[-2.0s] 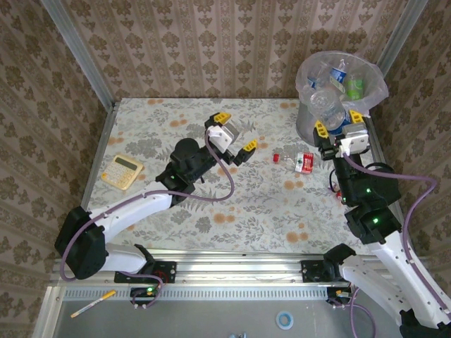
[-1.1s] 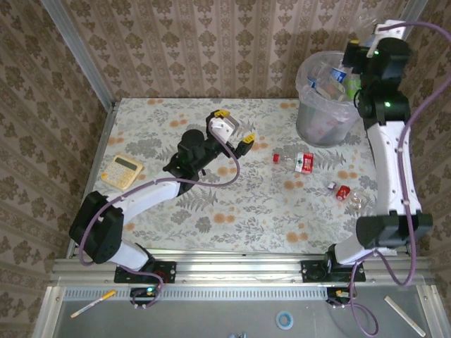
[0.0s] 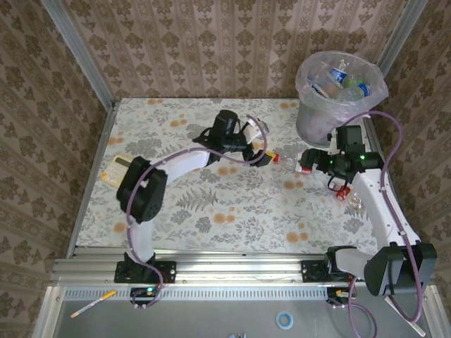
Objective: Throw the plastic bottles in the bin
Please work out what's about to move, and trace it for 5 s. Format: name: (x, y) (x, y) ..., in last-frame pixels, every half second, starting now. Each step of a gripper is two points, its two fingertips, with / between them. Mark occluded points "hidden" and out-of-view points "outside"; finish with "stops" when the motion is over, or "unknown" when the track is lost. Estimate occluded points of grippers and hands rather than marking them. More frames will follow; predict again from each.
red-capped bottle with red label: (295, 161) (295, 161) (296, 163) (295, 169) (293, 133) (298, 97) (308, 79) (310, 64) stops
robot's left gripper: (266, 135)/(274, 155) (278, 145)/(275, 166) (282, 156)/(279, 170) (282, 167)/(282, 171) (274, 152)/(275, 156) (279, 94)/(282, 98) (306, 73)/(310, 80) (300, 79)/(313, 97) (290, 87)/(301, 111) (263, 102)/(274, 131) (228, 115)/(243, 140)
robot's right gripper: (306, 161)/(331, 167) (306, 161)/(332, 168) (304, 166)/(329, 173) (306, 167)/(330, 174) (319, 160)/(346, 166) (333, 161)/(364, 168) (333, 163)/(364, 170) (327, 164)/(356, 171) (327, 168)/(355, 176) (330, 185)/(358, 197) (341, 187)/(365, 205)

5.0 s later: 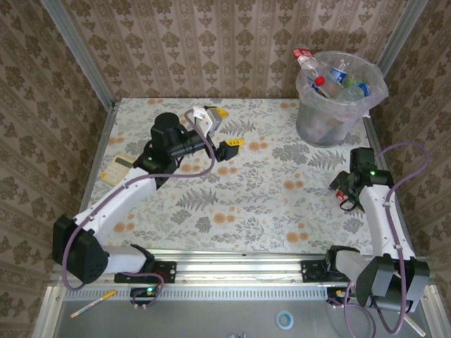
purple-capped bottle with red label: (348, 196) (348, 195) (345, 192) (314, 170) hidden hidden (336, 88) (333, 85) stops
robot's left gripper: (228, 115)/(242, 140) (220, 113)/(236, 134) (219, 117)/(236, 137) (217, 120)/(234, 138) (219, 122)/(236, 139) (221, 123)/(238, 139) (221, 123)/(238, 139) (228, 121)/(244, 138) (232, 123)/(246, 143) (157, 151)/(182, 155) (134, 167)/(159, 166)
robot's right gripper: (341, 187)/(365, 205) (350, 186)/(363, 209) (346, 185)/(356, 202) (318, 158)/(333, 170) (312, 68)/(342, 70) (359, 24)/(389, 28) (345, 40)/(380, 38) (347, 42)/(386, 45) (320, 99)/(353, 104) (306, 167)/(334, 169) (302, 166)/(327, 166)

